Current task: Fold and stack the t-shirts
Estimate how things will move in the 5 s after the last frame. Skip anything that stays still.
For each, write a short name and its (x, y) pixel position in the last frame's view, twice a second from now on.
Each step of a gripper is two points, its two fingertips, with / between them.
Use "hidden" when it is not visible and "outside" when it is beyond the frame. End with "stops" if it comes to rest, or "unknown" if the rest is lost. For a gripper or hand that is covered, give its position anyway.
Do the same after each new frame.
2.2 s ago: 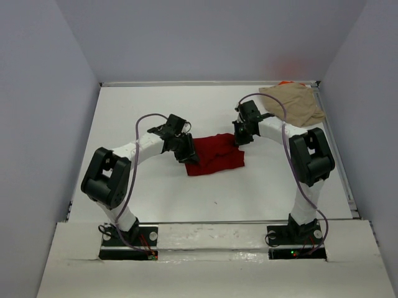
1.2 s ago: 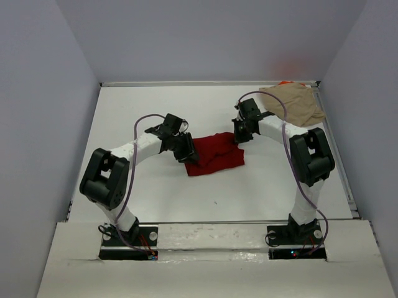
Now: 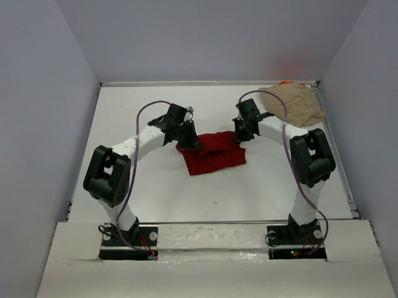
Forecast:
red t-shirt: (213, 153) (215, 144) (215, 144) (215, 145) (215, 145) (215, 145) (213, 143) (210, 140) (209, 136) (213, 130) (213, 127)
robot's left gripper: (202, 148)/(202, 148) (201, 144)/(201, 144) (199, 144)/(199, 144) (199, 144)/(202, 143) (197, 144)/(205, 142) (203, 158)/(203, 158) (191, 148)/(193, 147) (188, 135)/(190, 134) (183, 135)/(186, 133) stops
robot's right gripper: (238, 140)/(238, 140) (238, 124)/(238, 124) (235, 125)/(235, 125) (230, 126)/(243, 124) (236, 130)/(236, 130) (234, 155)/(234, 155) (223, 167)/(223, 167) (211, 166)/(211, 166) (189, 146)/(189, 146) (202, 144)/(202, 144) (211, 152)/(211, 152)

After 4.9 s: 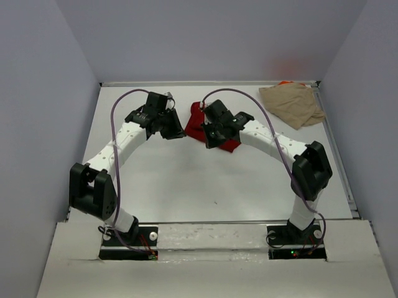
red t-shirt: (213, 127) (213, 127) (212, 124) (210, 119) (209, 115) stops
robot's left gripper: (183, 135)/(186, 134) (185, 139)/(189, 137) (184, 138)/(189, 136) (182, 137)/(187, 135) (188, 114)/(193, 112) (192, 115)/(197, 113) (186, 113)/(190, 111) (185, 112)/(190, 109) (189, 111)/(194, 107) (191, 112)/(195, 109) (191, 113)/(196, 110)
robot's right gripper: (208, 145)/(208, 145) (216, 162)/(216, 162) (229, 149)/(229, 149) (229, 132)/(229, 132) (232, 118)/(241, 118) (242, 113)/(249, 114) (233, 110)/(239, 111) (235, 106)/(240, 108) (233, 107)/(237, 109) (232, 111)/(233, 111) (230, 114)/(230, 114)

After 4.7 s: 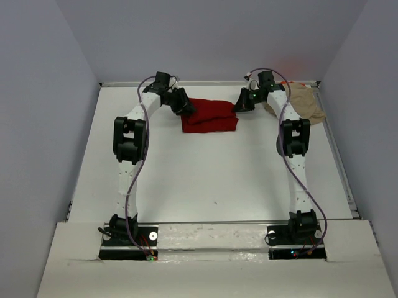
red t-shirt: (209, 115) (208, 115) (208, 115) (208, 115) (208, 116) (208, 116) (206, 117) (201, 132) (216, 153) (216, 153) (215, 156)
robot's left gripper: (192, 113)/(196, 110) (189, 106)/(194, 103) (190, 104)/(196, 101) (183, 112)/(191, 108) (189, 109)/(191, 108) (192, 110)/(192, 110) (198, 103)/(198, 103) (194, 135)/(194, 135) (196, 142)/(196, 142) (197, 145)/(197, 145) (187, 157)/(202, 154)
robot's right gripper: (232, 111)/(232, 111) (230, 108)/(230, 108) (230, 105)/(230, 105) (230, 106)/(230, 106) (230, 106)/(230, 106) (231, 106)/(231, 106) (233, 113)/(233, 113) (223, 127)/(223, 127) (208, 149)/(227, 144) (218, 149)/(223, 148) (219, 140)/(219, 140)

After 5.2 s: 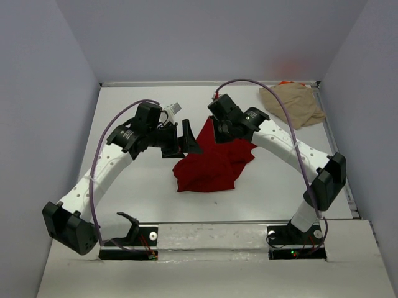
red t-shirt: (215, 158) (215, 158) (215, 158) (215, 158) (214, 158) (214, 158) (214, 158) (214, 158) (214, 158) (197, 151) (195, 148)
robot's left gripper: (186, 155)/(202, 151) (189, 139)/(206, 135) (182, 129)/(198, 122) (183, 123)/(198, 117) (182, 123)/(197, 117) (182, 122)/(197, 116) (205, 128)/(205, 128) (221, 132)/(221, 132) (220, 137)/(220, 137) (191, 131)/(191, 131) (189, 123)/(189, 123)
robot's right gripper: (219, 138)/(219, 138) (233, 138)/(233, 138) (225, 132)/(225, 132) (217, 131)/(217, 131) (210, 130)/(210, 130) (198, 122)/(198, 122) (226, 90)/(226, 90) (242, 112)/(242, 112) (242, 103)/(242, 103) (241, 104)/(241, 104) (234, 115)/(234, 115)

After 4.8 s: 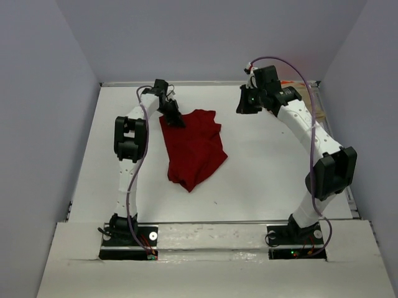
red t-shirt: (192, 147) (202, 148) (204, 148) (200, 143) (197, 142) (197, 142) (197, 142) (197, 142) (198, 143) stops
robot's left gripper: (185, 126)/(185, 126) (201, 125)/(201, 125) (205, 124)/(205, 124) (197, 120)/(197, 120) (191, 118)/(199, 114) (186, 98)/(201, 92) (182, 125)/(196, 119) (180, 127)/(193, 121) (181, 125)/(194, 119) (181, 127)/(195, 121) (181, 129)/(194, 123)
robot's right gripper: (237, 110)/(237, 110) (232, 117)/(232, 117) (226, 125)/(226, 125) (226, 126)/(226, 126) (225, 127)/(225, 127) (226, 127)/(226, 127) (223, 137)/(226, 136) (209, 133)/(215, 132) (202, 134)/(207, 133) (198, 141)/(201, 140) (208, 145)/(208, 145)

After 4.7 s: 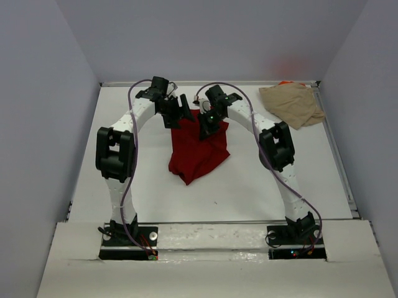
red t-shirt: (198, 143) (201, 147) (204, 150) (207, 152) (209, 157) (210, 162) stops
robot's left gripper: (182, 127)/(195, 121) (180, 135)/(194, 129) (190, 144)/(203, 138) (190, 144)/(203, 139) (190, 143)/(202, 138) (190, 139)/(202, 134) (183, 136)/(196, 132) (190, 166)/(195, 164) (186, 182)/(192, 179) (188, 180)/(193, 177) (188, 180)/(194, 177)
robot's right gripper: (201, 140)/(201, 140) (210, 144)/(210, 144) (210, 143)/(210, 143) (212, 165)/(212, 165) (224, 193)/(224, 193) (219, 199)/(237, 197) (221, 179)/(240, 178) (219, 183)/(232, 182) (212, 185)/(224, 184) (214, 186)/(228, 186) (224, 193)/(237, 194)

